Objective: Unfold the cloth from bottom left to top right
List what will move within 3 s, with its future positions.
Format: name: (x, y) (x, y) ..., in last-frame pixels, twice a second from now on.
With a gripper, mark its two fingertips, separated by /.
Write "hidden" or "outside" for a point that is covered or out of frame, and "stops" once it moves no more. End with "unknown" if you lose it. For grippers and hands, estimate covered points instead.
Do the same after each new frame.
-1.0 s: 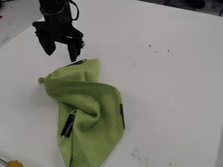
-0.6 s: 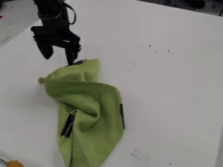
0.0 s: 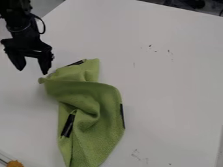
green cloth with black tape: (87, 113) (87, 113) (88, 113) (91, 111) (96, 110) (105, 111) (112, 112)
black robot gripper: (21, 70)/(45, 74) (32, 83)/(57, 85) (41, 88)/(51, 89) (55, 69)/(64, 70) (102, 69)/(110, 71) (157, 91)/(164, 92) (173, 94)/(184, 98)

